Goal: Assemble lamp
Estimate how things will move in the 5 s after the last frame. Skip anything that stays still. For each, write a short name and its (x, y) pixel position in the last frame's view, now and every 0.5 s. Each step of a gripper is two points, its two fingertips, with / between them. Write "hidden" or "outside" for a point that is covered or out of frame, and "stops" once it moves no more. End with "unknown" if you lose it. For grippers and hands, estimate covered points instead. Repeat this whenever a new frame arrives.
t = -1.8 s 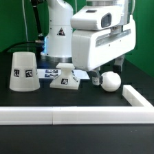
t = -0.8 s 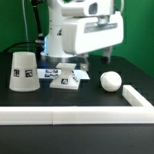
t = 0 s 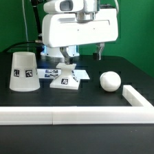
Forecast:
white lamp base: (65, 77) (65, 77) (65, 77) (65, 77) (65, 77) (65, 77) (65, 77) (70, 81) (84, 91) (106, 95) (116, 97)
gripper: (71, 63)/(94, 60) (59, 58)/(84, 57) (58, 58)/(83, 58) (54, 60)/(78, 60) (53, 67)/(76, 67) (56, 69)/(75, 70) (57, 69)/(74, 70) (62, 73)/(81, 73) (75, 83)/(95, 81) (97, 88)/(119, 86) (109, 90)/(131, 88)

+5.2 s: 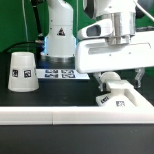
white lamp bulb: (110, 81) (110, 81) (110, 81) (110, 81) (110, 81) (110, 81) (110, 81) (110, 81) (109, 79) (104, 68) (104, 60)
gripper: (109, 90)/(131, 88) (104, 82)/(131, 80) (100, 67)/(125, 65) (99, 69)/(123, 67) (103, 74)/(127, 71) (100, 76)/(124, 74) (97, 79)/(120, 77) (97, 83)/(120, 81) (99, 84)/(117, 82) (92, 70)/(112, 67) (92, 63)/(113, 59)

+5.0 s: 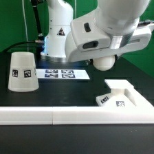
white lamp bulb: (104, 60) (106, 49) (106, 53) (110, 51) (114, 49) (120, 50) (125, 53) (122, 58) (121, 62) stops
gripper: (92, 63)/(113, 59) (93, 53)/(115, 49) (93, 54)/(116, 51) (94, 45)/(116, 45) (97, 43)/(119, 44) (105, 44)/(126, 45) (115, 47)/(135, 48) (112, 51)/(131, 53) (111, 58)/(130, 59) (110, 58)/(132, 60) (108, 55)/(132, 57)

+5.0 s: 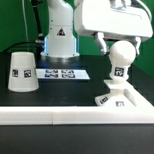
gripper: (108, 55)/(132, 57) (108, 47)/(133, 50) (109, 54)/(133, 53) (110, 58)/(133, 55) (108, 60)/(132, 57) (110, 60)/(130, 57) (108, 59)/(133, 58) (107, 58)/(133, 59) (112, 58)/(133, 60) (112, 57)/(135, 61) (108, 61)/(139, 60)

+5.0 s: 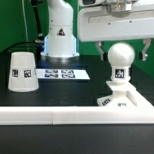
white lamp bulb: (121, 64) (121, 64) (121, 64) (121, 64) (121, 64) (121, 64) (123, 64) (122, 65) (122, 65) (124, 65) (125, 65)
gripper: (108, 61)/(139, 60) (107, 62)/(139, 59) (107, 62)/(133, 56) (111, 64)/(130, 57) (117, 64)/(127, 57) (117, 63)/(125, 58) (114, 62)/(133, 59) (109, 61)/(134, 60) (108, 61)/(135, 61) (115, 60)/(136, 62) (119, 59)/(135, 64)

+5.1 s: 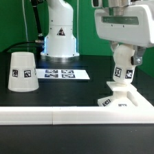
white lamp bulb: (125, 65) (122, 66) (123, 66) (124, 66) (124, 66) (123, 66) (121, 66) (120, 66) (120, 66) (122, 67) (122, 67)
gripper: (119, 59)/(136, 64) (113, 60)/(142, 62) (112, 62)/(143, 61) (113, 63)/(139, 59) (115, 64)/(133, 58) (126, 66)/(127, 59) (124, 66)/(121, 60) (123, 66)/(121, 61) (116, 65)/(127, 62) (113, 64)/(132, 63) (110, 63)/(136, 64)

